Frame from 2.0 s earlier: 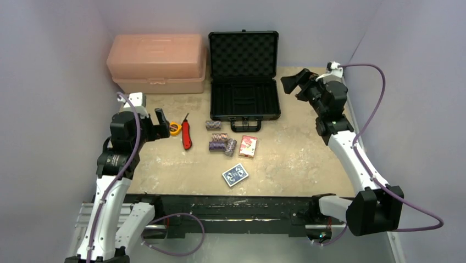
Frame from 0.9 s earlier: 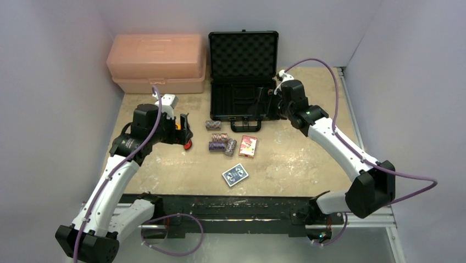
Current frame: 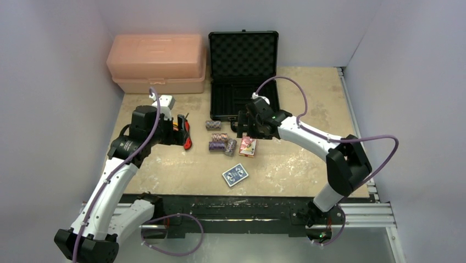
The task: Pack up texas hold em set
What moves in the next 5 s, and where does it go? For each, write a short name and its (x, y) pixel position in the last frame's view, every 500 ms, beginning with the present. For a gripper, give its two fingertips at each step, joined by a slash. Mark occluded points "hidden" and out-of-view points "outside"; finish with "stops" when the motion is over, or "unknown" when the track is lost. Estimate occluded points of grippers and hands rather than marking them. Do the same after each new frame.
robot's right gripper: (238, 136)/(257, 137) (236, 136)/(255, 137) (227, 141)/(240, 141) (226, 146)/(235, 146) (226, 147)/(235, 147) (226, 146)/(235, 147) (228, 147)/(236, 147) (231, 147)/(238, 147) (230, 141)/(237, 139) (229, 107)/(237, 106) (245, 82)/(252, 81)

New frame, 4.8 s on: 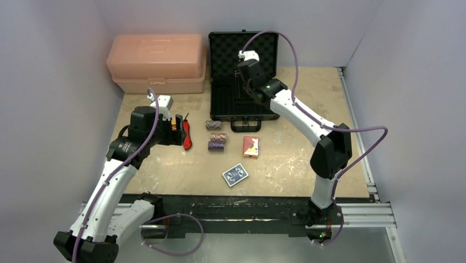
grey poker chip stack: hidden hidden (260, 97) (260, 104) (261, 105) (261, 105) (261, 105) (261, 106) stops
robot's right gripper: (238, 90)/(246, 89) (250, 87)/(258, 86) (255, 95)/(262, 94) (256, 103)/(263, 102) (257, 104)/(264, 104) (256, 108)/(270, 108) (256, 100)/(268, 99) (256, 89)/(260, 89) (259, 97)/(261, 98) (259, 102)/(262, 102) (252, 94)/(265, 93)

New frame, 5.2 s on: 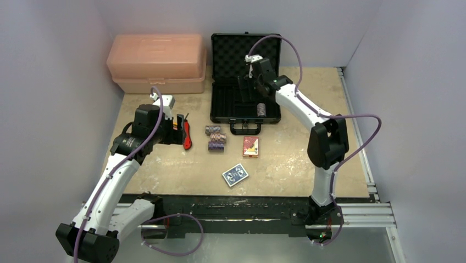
purple poker chip stack: (216, 146) (216, 146) (216, 146) (216, 146) hidden hidden hidden (206, 128) (218, 100) hidden hidden
red-brown poker chip stack: (218, 137) (218, 137) (218, 137) (218, 137) hidden hidden hidden (218, 147) (218, 156) (218, 165) (219, 169)
dark grey poker chip stack: (213, 130) (213, 130) (213, 130) hidden hidden hidden hidden hidden (213, 147) (212, 152) (211, 157)
robot's left gripper: (169, 133)/(186, 135) (168, 133)/(186, 135) (166, 133)/(183, 134) (149, 130)/(168, 130) (148, 130)/(167, 130) (148, 130)/(167, 130) (148, 130)/(167, 130) (148, 130)/(166, 130) (149, 130)/(167, 130) (179, 147)/(193, 148) (179, 159)/(193, 161)
robot's right gripper: (242, 97)/(258, 92) (222, 123)/(234, 108) (214, 144)/(219, 128) (211, 150)/(214, 134) (212, 152)/(214, 139) (215, 153)/(216, 145) (213, 154)/(214, 147) (202, 137)/(204, 129) (212, 111)/(219, 106) (245, 88)/(253, 88) (247, 83)/(254, 83)

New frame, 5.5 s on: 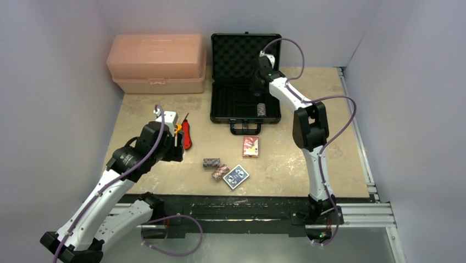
robot's right gripper: (254, 87)/(261, 89) (257, 89)/(264, 90) (256, 94)/(264, 95) (256, 95)/(263, 95) (257, 98)/(264, 99) (255, 100)/(267, 100) (258, 101)/(271, 102) (260, 92)/(267, 93) (258, 96)/(263, 97) (257, 98)/(266, 98) (249, 94)/(266, 93)

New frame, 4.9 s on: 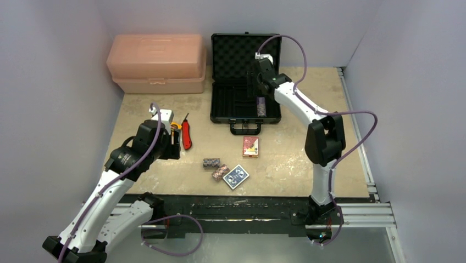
robot's right gripper: (251, 93)/(267, 92) (245, 110)/(265, 108) (236, 136)/(254, 130) (218, 160)/(231, 145) (214, 175)/(226, 160) (211, 180)/(225, 165) (213, 178)/(228, 165) (215, 178)/(227, 168) (214, 180)/(225, 169) (204, 165)/(214, 153) (208, 146)/(218, 133)

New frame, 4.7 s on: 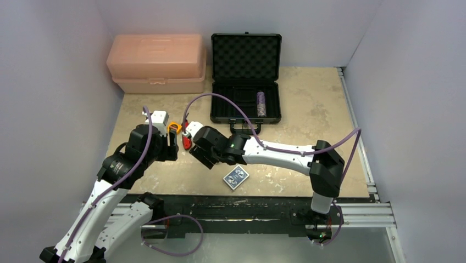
dark grey poker chip stack: hidden (211, 158) (211, 163) (211, 174) (210, 185) (210, 196) stops
robot's right gripper: (205, 159)/(215, 146) (213, 131)/(223, 118) (217, 110)/(224, 95) (222, 99)/(227, 84) (225, 97)/(227, 82) (229, 108)/(229, 94) (230, 110)/(230, 93) (229, 109)/(229, 90) (218, 70)/(226, 60) (223, 81)/(227, 80) (230, 87)/(233, 87)

